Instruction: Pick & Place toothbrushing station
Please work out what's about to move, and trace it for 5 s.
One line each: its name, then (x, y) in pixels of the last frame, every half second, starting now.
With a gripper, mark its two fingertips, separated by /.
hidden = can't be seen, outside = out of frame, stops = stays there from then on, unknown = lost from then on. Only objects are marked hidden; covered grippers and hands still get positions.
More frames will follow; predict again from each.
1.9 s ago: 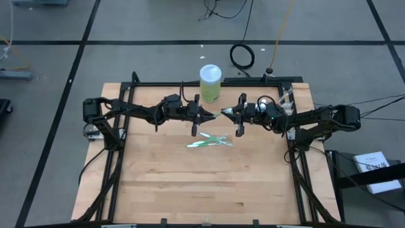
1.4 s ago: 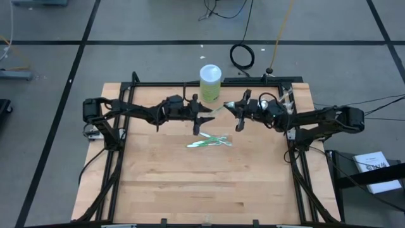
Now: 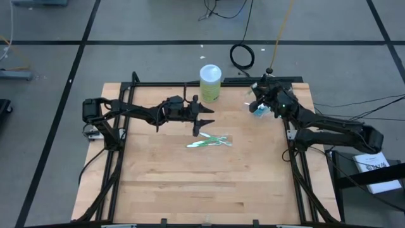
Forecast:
robot's left gripper: (214, 112)/(215, 120) (214, 113)/(214, 121) (214, 112)/(214, 121) (214, 113)/(214, 121) (214, 113)/(214, 121) (214, 113)/(214, 121) (214, 113)/(214, 122) (202, 131)/(201, 140) (197, 145)/(196, 153) (196, 147)/(195, 155) (194, 140)/(194, 148)
robot's right gripper: (252, 87)/(252, 87) (255, 89)/(256, 89) (251, 92)/(251, 92) (247, 95)/(247, 95) (249, 95)/(249, 94) (248, 93)/(253, 90) (244, 91)/(252, 86) (244, 92)/(251, 86) (242, 96)/(248, 90) stops

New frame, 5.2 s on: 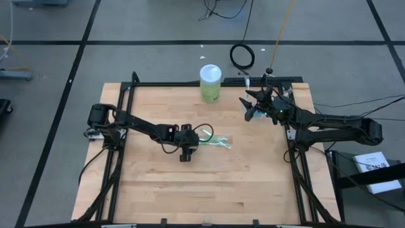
green and white toothbrush: (210, 140) (210, 140) (210, 141) (210, 141) (210, 140) (210, 131) (210, 116) (209, 114) stops
green and white toothbrush: (217, 139) (217, 139) (217, 141) (225, 147) (227, 137) (224, 129) stops
robot's left gripper: (195, 142)/(194, 150) (195, 146)/(195, 150) (195, 146)/(195, 147) (201, 140)/(200, 141) (194, 128)/(194, 128) (205, 135)/(205, 136) (205, 117)/(205, 118) (205, 117)/(205, 117) (205, 116)/(205, 117) (205, 116)/(205, 117) (205, 111)/(206, 117)
robot's right gripper: (240, 98)/(246, 91) (240, 97)/(246, 91) (240, 97)/(246, 91) (240, 98)/(246, 91) (240, 98)/(246, 92) (238, 100)/(243, 94) (226, 115)/(227, 106) (219, 119)/(220, 107) (215, 115)/(215, 106) (214, 113)/(214, 111) (215, 109)/(215, 108)

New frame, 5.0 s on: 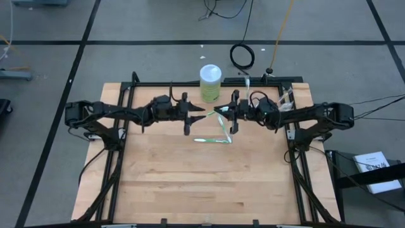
green and white toothbrush: (211, 113) (232, 101) (248, 95) (251, 94) stops
robot's left gripper: (205, 111)/(206, 117) (204, 108)/(206, 120) (204, 107)/(205, 119) (203, 107)/(205, 119) (203, 107)/(205, 119) (203, 108)/(205, 119) (203, 107)/(205, 119) (203, 108)/(204, 120) (202, 125)/(201, 136) (201, 137)/(200, 147) (201, 140)/(200, 147)
robot's right gripper: (215, 109)/(215, 108) (233, 94)/(234, 94) (246, 90)/(246, 90) (251, 89)/(251, 88) (243, 95)/(244, 95) (242, 92)/(242, 92) (243, 91)/(245, 90) (243, 85)/(250, 81) (233, 97)/(237, 91) (231, 101)/(234, 94) (231, 101)/(234, 95)

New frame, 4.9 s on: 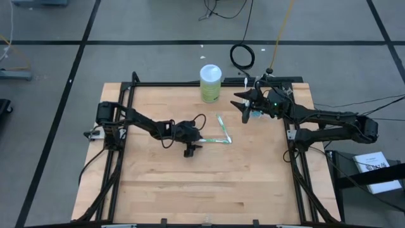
green and white toothbrush: (211, 141) (209, 142) (210, 140) (209, 148) (204, 169) (204, 169) (204, 167) (204, 162) (201, 149) (204, 151) (209, 154)
robot's left gripper: (200, 139)/(200, 148) (200, 143)/(200, 144) (199, 136)/(199, 136) (201, 135)/(201, 136) (199, 137)/(199, 137) (202, 152)/(202, 155) (203, 176)/(200, 182) (195, 172)/(194, 178) (183, 124)/(184, 128) (186, 142)/(186, 144) (203, 134)/(203, 135)
robot's right gripper: (231, 101)/(234, 95) (231, 102)/(234, 95) (231, 102)/(234, 95) (233, 102)/(236, 96) (231, 117)/(232, 110) (225, 123)/(226, 115) (224, 121)/(225, 113) (223, 124)/(223, 117) stops

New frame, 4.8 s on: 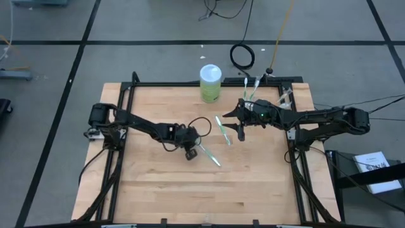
green and white toothbrush: (208, 154) (211, 153) (212, 153) (213, 151) (215, 149) (204, 138) (200, 134) (200, 135) hidden (184, 140) (183, 139)
robot's left gripper: (195, 143)/(195, 144) (212, 126)/(212, 127) (202, 158)/(202, 158) (204, 147)/(205, 147) (207, 146)/(207, 146) (195, 129)/(195, 129) (209, 132)/(209, 133) (212, 141)/(212, 141) (200, 158)/(200, 158) (182, 144)/(182, 144) (180, 134)/(183, 140)

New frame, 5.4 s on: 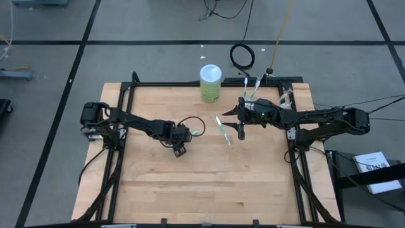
green and white toothbrush: (182, 140) (183, 141) (198, 125) (209, 113) (211, 110) (211, 110) (212, 110) (218, 104) (240, 93) (245, 94) (246, 96)
robot's left gripper: (176, 137)/(180, 144) (179, 141)/(179, 142) (191, 124)/(192, 125) (210, 115)/(211, 116) (211, 111)/(211, 112) (212, 111)/(212, 112) (212, 112)/(212, 114) (212, 111)/(213, 118) (212, 109)/(213, 122) stops
robot's right gripper: (222, 123)/(223, 115) (222, 123)/(223, 115) (226, 114)/(228, 107) (222, 113)/(224, 104) (217, 112)/(218, 102) (215, 109)/(217, 102) (216, 107)/(216, 106) (218, 101)/(218, 101) (236, 86)/(236, 86) (248, 87)/(248, 86) (244, 91)/(244, 91)

